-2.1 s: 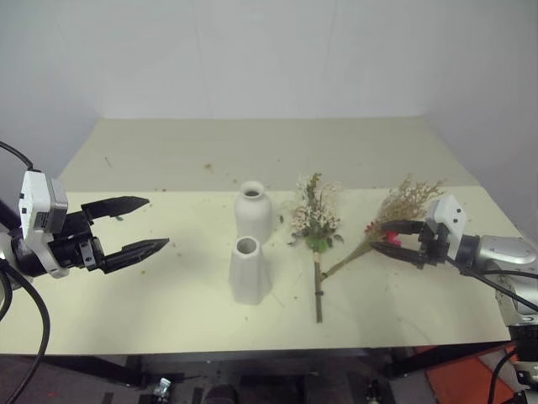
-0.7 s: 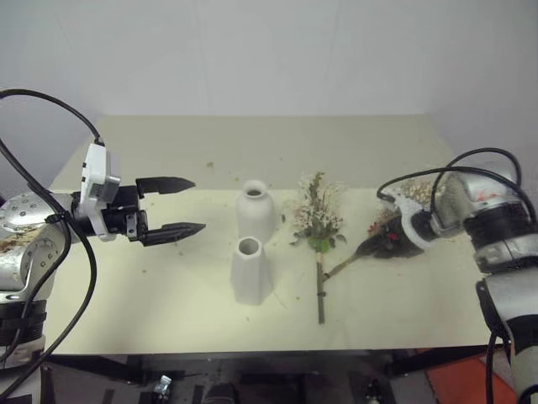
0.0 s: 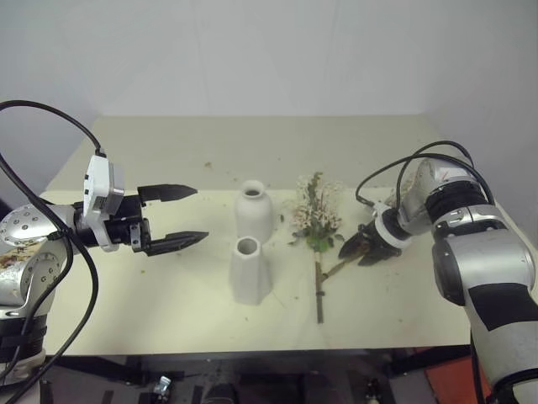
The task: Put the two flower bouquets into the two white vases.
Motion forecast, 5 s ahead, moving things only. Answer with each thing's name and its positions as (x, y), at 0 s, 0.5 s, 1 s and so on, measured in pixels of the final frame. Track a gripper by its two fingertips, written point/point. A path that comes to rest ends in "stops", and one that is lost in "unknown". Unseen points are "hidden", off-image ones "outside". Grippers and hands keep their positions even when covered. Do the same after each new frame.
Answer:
dried brown bouquet with red flowers: (389, 224) (374, 175) (379, 88) (315, 55) (258, 77) (241, 96) (243, 109) (249, 124) stops
white bouquet with pink roses: (316, 232) (316, 232) (315, 232) (313, 232) (313, 232) (313, 232) (313, 232) (313, 232) (313, 232) (309, 232) (303, 231)
left gripper: (198, 191)/(209, 233) (197, 186)/(208, 229) (188, 177)/(201, 216) (176, 172)/(192, 206) (173, 174)/(189, 207) (174, 175)/(190, 209) (174, 175)/(190, 208) (181, 175)/(194, 210) (193, 187)/(198, 227) (198, 196)/(200, 239) (198, 200)/(201, 244)
right gripper: (339, 258)/(357, 265) (356, 225)/(360, 229) (347, 148)/(349, 153) (280, 116)/(282, 123) (240, 148)/(243, 154) (237, 166)/(240, 171) (247, 170)/(241, 180) (301, 180)/(282, 199) (327, 224)/(319, 235) (320, 249)/(320, 255) (308, 253)/(311, 257)

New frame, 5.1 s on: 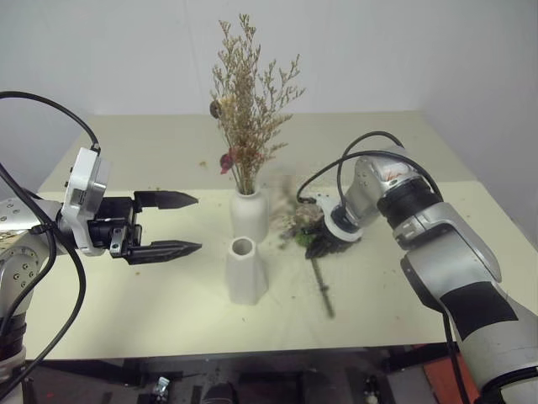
white bouquet with pink roses: (302, 231) (345, 154) (395, 63) (326, 68) (282, 82) (273, 90) (276, 84) (273, 87) (262, 100) (249, 118) (242, 139)
left gripper: (198, 201)/(202, 245) (194, 199)/(198, 241) (188, 198)/(194, 237) (173, 202)/(179, 240) (168, 216)/(171, 261) (171, 223)/(171, 271) (171, 225)/(171, 273) (171, 224)/(172, 273) (171, 224)/(173, 273) stops
right gripper: (306, 254)/(309, 258) (329, 189)/(332, 194) (356, 110)/(357, 117) (290, 128)/(291, 134) (257, 156)/(256, 161) (253, 168)/(251, 173) (259, 162)/(257, 170) (260, 170)/(258, 180) (252, 177)/(249, 186) (238, 187)/(238, 206) (269, 185)/(268, 209)

